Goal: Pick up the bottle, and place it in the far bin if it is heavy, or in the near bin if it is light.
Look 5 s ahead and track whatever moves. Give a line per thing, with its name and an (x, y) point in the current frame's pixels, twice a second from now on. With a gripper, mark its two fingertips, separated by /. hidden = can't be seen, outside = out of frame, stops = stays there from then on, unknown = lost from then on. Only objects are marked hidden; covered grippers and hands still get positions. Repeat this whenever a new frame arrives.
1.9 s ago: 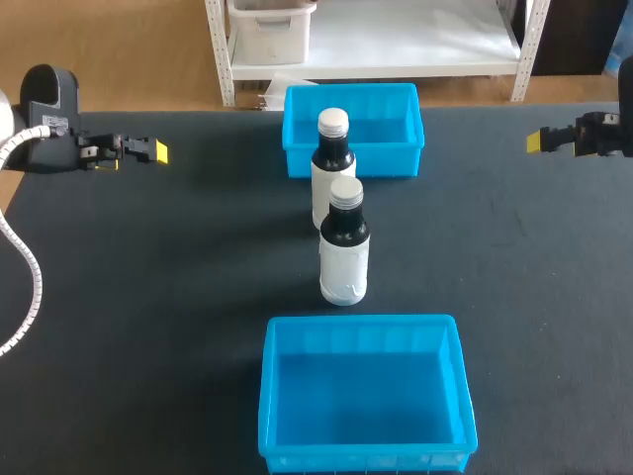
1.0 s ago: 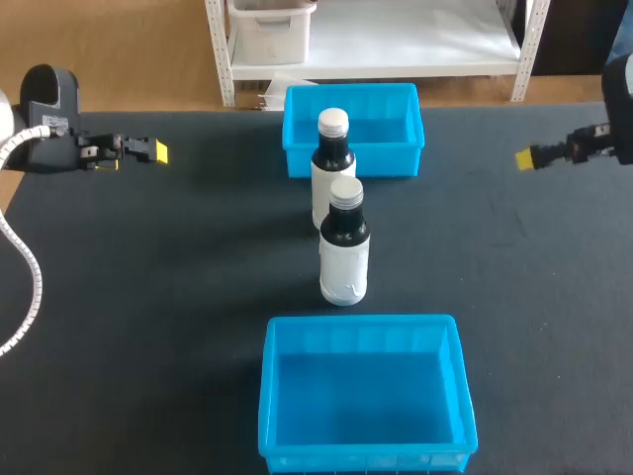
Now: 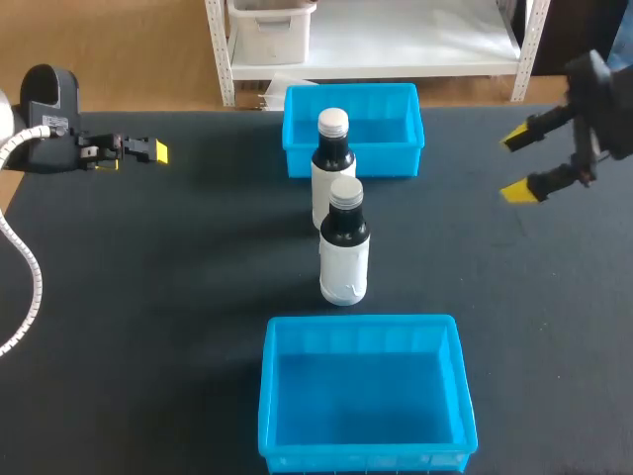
dark bottle with white label: (344, 243) (344, 243) (344, 243) (344, 243) (344, 243) (344, 243) (344, 243) (345, 243) (347, 239) (366, 218) (417, 186)
robot's right gripper: (503, 195)/(504, 150) (432, 222)/(429, 176) (390, 232)/(385, 186) (362, 242)/(353, 197) (343, 244)/(337, 199) (337, 239)/(332, 202) (334, 237)/(330, 204) (332, 230)/(329, 206) (333, 228)/(330, 207) (347, 201)/(344, 180) (402, 168)/(401, 147)

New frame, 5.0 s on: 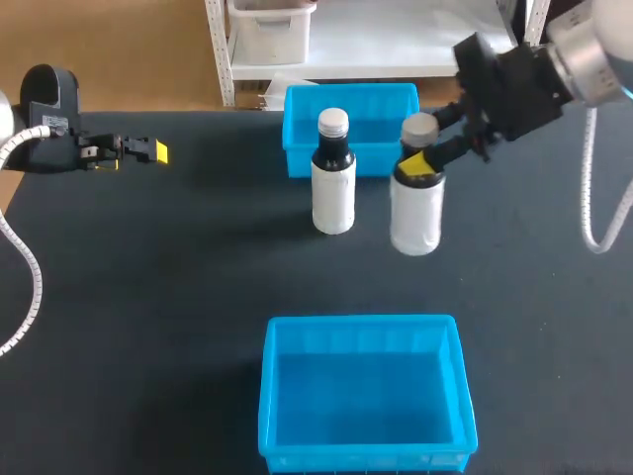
dark bottle with white label: (417, 186) (474, 172) (491, 167) (476, 115) (441, 78) (392, 61) (348, 64) (327, 80) (320, 90) stops
robot's right gripper: (402, 168)/(401, 147) (461, 152)/(462, 132) (481, 145)/(483, 126) (478, 95)/(480, 76) (429, 54)/(431, 35) (378, 41)/(381, 24) (331, 43)/(334, 27) (311, 62)/(316, 46) (303, 75)/(309, 59) (304, 80)/(311, 65) (305, 94)/(320, 66)

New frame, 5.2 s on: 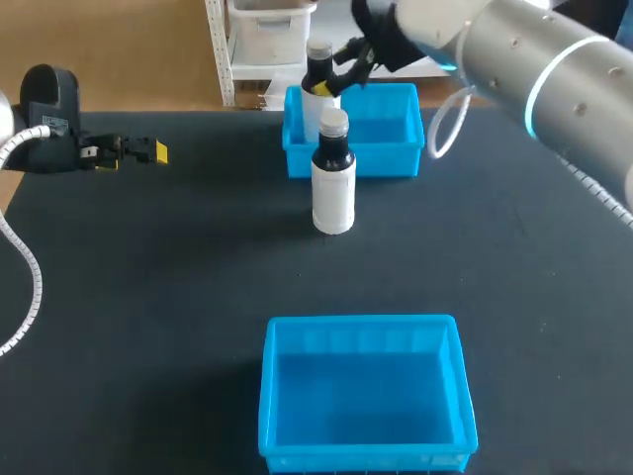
dark bottle with white label: (333, 174) (333, 174) (333, 174) (333, 174) (333, 174) (333, 174) (333, 174) (334, 173) (353, 161) (406, 136) (463, 123)
robot's right gripper: (318, 92)/(335, 62) (391, 104)/(394, 81) (418, 126)/(405, 101) (383, 160)/(368, 133) (357, 161)/(350, 127) (339, 162)/(335, 126) (330, 162)/(326, 127) (325, 153)/(323, 137) (338, 142)/(337, 125) (397, 113)/(397, 96) (459, 99)/(459, 81)

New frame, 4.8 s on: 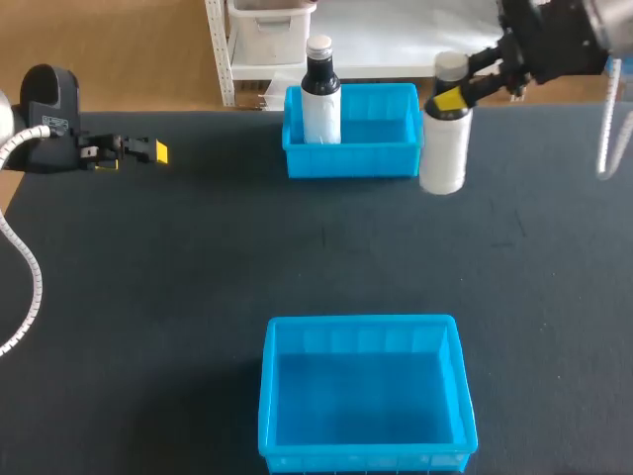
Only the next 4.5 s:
dark bottle with white label: (446, 126) (490, 119) (491, 143) (424, 208) (356, 283) (328, 313) (316, 328) (320, 332) (319, 336) (319, 339)
robot's right gripper: (438, 103)/(439, 86) (483, 95)/(484, 77) (490, 115)/(486, 94) (408, 193)/(401, 166) (344, 270)/(336, 238) (309, 299)/(299, 270) (309, 314)/(297, 287) (312, 318)/(301, 291) (312, 324)/(300, 297) (324, 336)/(299, 280)

